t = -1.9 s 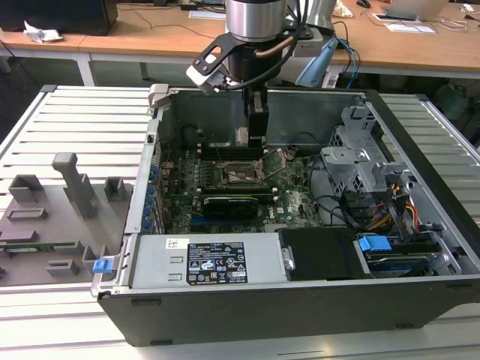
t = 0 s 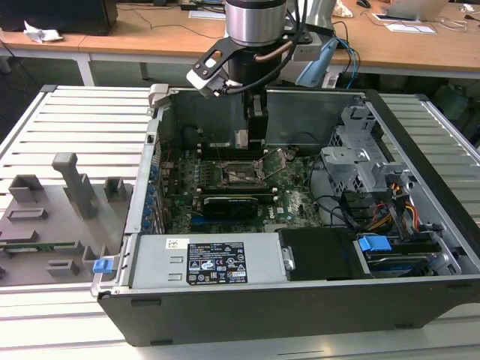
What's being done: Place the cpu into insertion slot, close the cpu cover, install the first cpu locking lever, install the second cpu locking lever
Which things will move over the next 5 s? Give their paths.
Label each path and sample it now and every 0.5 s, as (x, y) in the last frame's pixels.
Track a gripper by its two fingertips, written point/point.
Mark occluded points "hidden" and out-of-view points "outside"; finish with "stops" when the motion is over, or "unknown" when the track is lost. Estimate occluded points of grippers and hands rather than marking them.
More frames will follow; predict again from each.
silver square CPU: (248, 139) (248, 139) (248, 140) (248, 141) (248, 142) (248, 143) (247, 145) stops

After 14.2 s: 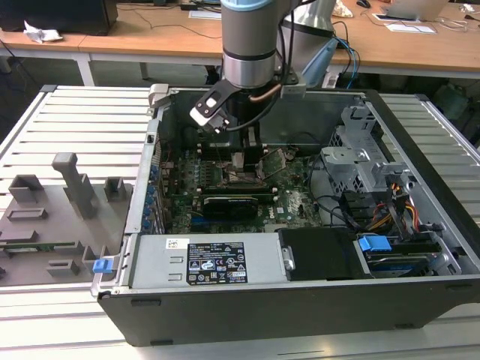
silver square CPU: (244, 161) (243, 163) (242, 164) (241, 165) (241, 166) (240, 167) (240, 168) stops
gripper: (249, 172)/(247, 156) (248, 173)/(246, 158) (247, 175)/(245, 159) (246, 176)/(243, 160) (245, 176)/(243, 161) (245, 177)/(242, 162) (244, 178)/(242, 163) (244, 180)/(242, 165) stops

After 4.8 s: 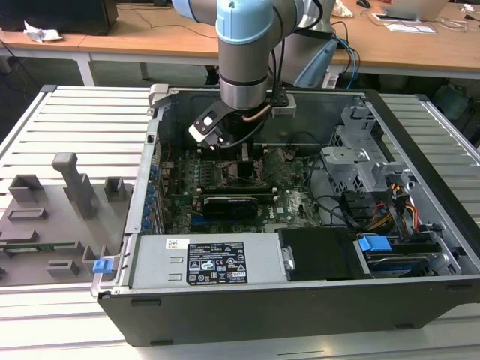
gripper: (244, 182)/(243, 167) (244, 183)/(243, 167) (244, 184)/(243, 166) (244, 184)/(243, 167) (245, 183)/(243, 168) (245, 183)/(243, 167) (245, 183)/(243, 166) (245, 181)/(244, 163) (245, 177)/(244, 165) (244, 172)/(244, 171) (244, 171)/(244, 171)

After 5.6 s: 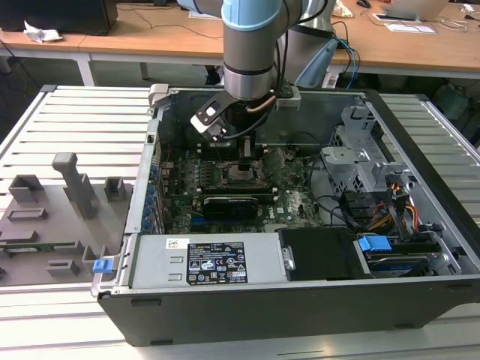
gripper: (244, 170)/(244, 170) (244, 169)/(244, 169) (245, 168)/(245, 168) (245, 167)/(245, 167) (245, 164)/(245, 164) (245, 161)/(245, 161) (246, 158)/(246, 158) (246, 156)/(246, 156) (246, 155)/(246, 154) (248, 155)/(248, 154) (252, 155)/(252, 154)

